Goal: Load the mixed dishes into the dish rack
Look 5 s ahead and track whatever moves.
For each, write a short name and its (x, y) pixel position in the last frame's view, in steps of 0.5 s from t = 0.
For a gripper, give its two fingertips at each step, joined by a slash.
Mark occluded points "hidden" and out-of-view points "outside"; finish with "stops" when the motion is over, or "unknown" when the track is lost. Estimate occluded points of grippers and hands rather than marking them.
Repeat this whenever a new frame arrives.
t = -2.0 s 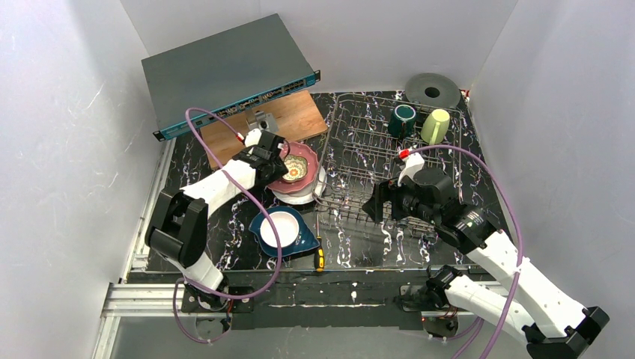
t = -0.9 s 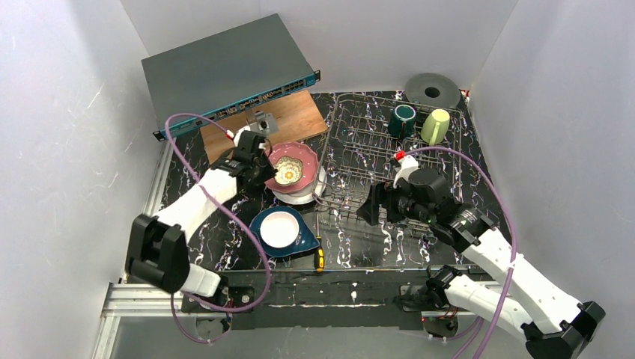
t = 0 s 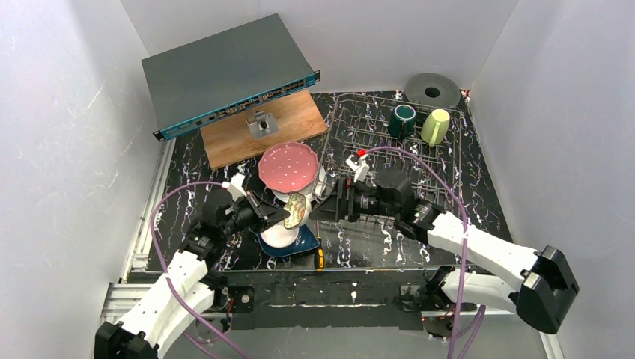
small patterned dish: (296, 210) (293, 210) (293, 213) (292, 214) (292, 215) (291, 215) (291, 212) (298, 210) (342, 186) (386, 175) (412, 193)
robot's left gripper: (289, 214)/(289, 213) (289, 214)/(289, 214) (289, 217)/(289, 217) (288, 219)/(288, 219) (287, 220)/(287, 220) (286, 220)/(287, 220) (284, 223)/(289, 216) (278, 225)/(289, 213) stops
robot's right gripper: (309, 214)/(322, 214) (299, 212)/(312, 215) (296, 212)/(307, 215) (296, 213)/(306, 217) (296, 213)/(305, 217) (295, 213)/(304, 217) (294, 211)/(302, 215) (308, 206)/(316, 211) (361, 176)/(372, 181) (395, 179)/(410, 183) (410, 189)/(426, 193)

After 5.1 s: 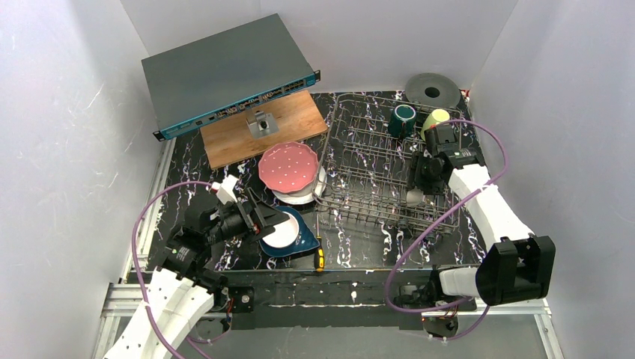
small patterned dish: (416, 195) (433, 207) (439, 211) (436, 212) (431, 212) (424, 211) stops
robot's left gripper: (275, 227)/(288, 218) (276, 229)/(290, 221) (272, 226)/(287, 222) (268, 231)/(284, 227) (266, 234)/(281, 229) (262, 238)/(279, 232) (259, 242)/(278, 234) (258, 245)/(278, 236) (261, 233)/(276, 229) (264, 231)/(273, 229) (265, 232)/(271, 232)
robot's right gripper: (408, 188)/(424, 192) (425, 199)/(442, 202) (430, 204)/(447, 206) (426, 210)/(443, 210) (414, 212)/(438, 211) (403, 208)/(432, 206) (345, 192)/(370, 187) (334, 192)/(354, 184) (339, 192)/(360, 183) (341, 194)/(362, 186) (341, 197)/(363, 189)

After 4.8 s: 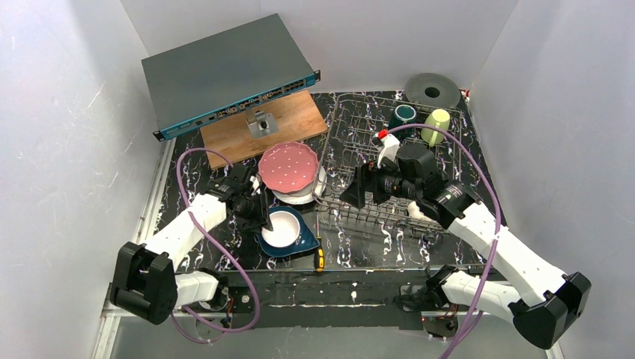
white bowl: (281, 229) (282, 229) (276, 222) (268, 217) (272, 215) (277, 215) (277, 215) (276, 216) (275, 217) (273, 217) (283, 208)
robot's left gripper: (264, 231)/(272, 229) (266, 232)/(268, 232) (260, 224)/(260, 224) (252, 220)/(252, 220) (265, 220)/(265, 220) (269, 222)/(269, 222) (268, 224)/(268, 224) (267, 225)/(267, 225) (266, 226)/(266, 226) (262, 227)/(271, 223) (251, 223)/(272, 216)
robot's right gripper: (341, 195)/(363, 187) (341, 197)/(363, 190) (342, 195)/(366, 191) (331, 195)/(353, 194) (301, 212)/(313, 209) (287, 216)/(300, 214) (280, 217)/(293, 216) (281, 217)/(291, 217) (281, 217)/(290, 217) (280, 215)/(288, 217) (296, 201)/(304, 205)

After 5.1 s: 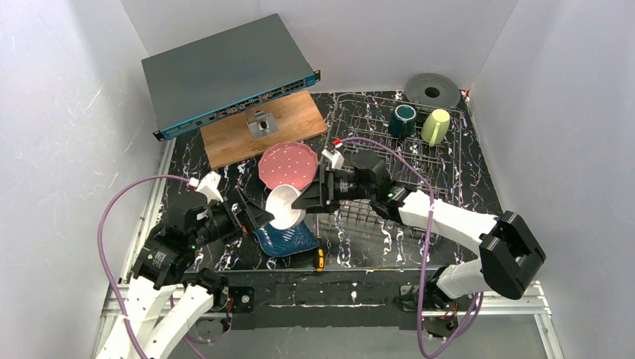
white bowl: (285, 206) (339, 174) (376, 182) (405, 196) (411, 200) (409, 201) (402, 201) (396, 201) (391, 201) stops
robot's left gripper: (253, 225)/(273, 217) (247, 222)/(269, 216) (251, 226)/(273, 219) (254, 228)/(275, 221) (257, 229)/(277, 222) (257, 229)/(276, 222) (257, 229)/(277, 222) (257, 229)/(277, 222) (256, 231)/(276, 224) (256, 238)/(276, 229) (264, 258)/(278, 240)
robot's right gripper: (293, 205)/(300, 209) (343, 171)/(353, 178) (386, 180)/(400, 190) (400, 189)/(418, 197) (405, 191)/(424, 198) (400, 194)/(421, 197) (396, 195)/(418, 196) (386, 205)/(415, 200) (381, 208)/(408, 200) (369, 204)/(398, 193) (353, 205)/(380, 194)

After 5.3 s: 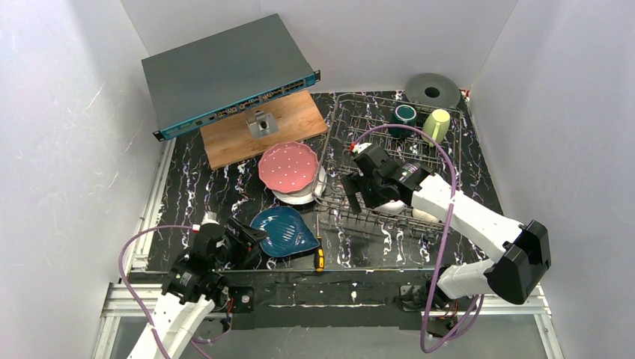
blue leaf-shaped plate: (284, 232) (284, 232) (283, 232) (277, 232) (272, 227) (268, 220) (273, 220) (276, 220) (293, 205) (317, 185) (366, 175)
robot's left gripper: (260, 248)/(268, 235) (261, 245)/(267, 236) (262, 247)/(267, 242) (263, 243)/(263, 243) (243, 228)/(243, 228) (248, 229)/(248, 229) (254, 229)/(254, 229) (256, 228)/(257, 228) (244, 229)/(264, 221) (236, 229)/(258, 220) (238, 228)/(262, 220)
robot's right gripper: (353, 208)/(381, 197) (350, 216)/(377, 206) (348, 219)/(375, 209) (348, 218)/(374, 209) (324, 213)/(347, 206) (298, 210)/(314, 204) (282, 220)/(295, 217) (286, 218)/(290, 217) (291, 221)/(295, 220) (346, 173)/(351, 174) (437, 169)/(444, 172)

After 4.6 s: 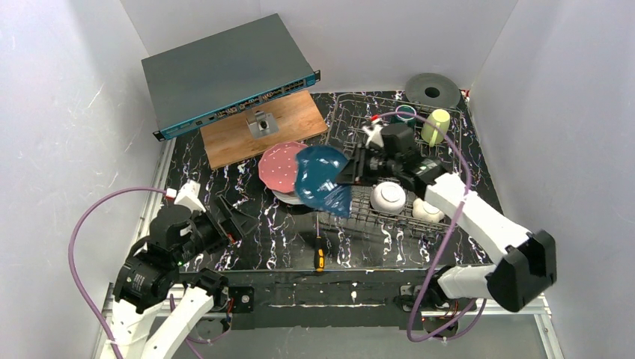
blue leaf-shaped plate: (323, 181) (373, 175) (422, 169) (445, 165) (449, 163) (451, 165) (450, 167) stops
robot's left gripper: (236, 230)/(258, 221) (238, 228)/(261, 220) (242, 227)/(266, 220) (241, 227)/(266, 224) (241, 221)/(267, 225) (248, 226)/(271, 232) stops
robot's right gripper: (334, 179)/(339, 180) (427, 168)/(434, 171) (445, 156)/(452, 158) (454, 151)/(460, 151) (454, 151)/(460, 150) (458, 156)/(465, 156) (453, 164)/(459, 164) (449, 162)/(462, 163) (447, 160)/(471, 163) (414, 149)/(446, 150) (331, 185)/(358, 175)

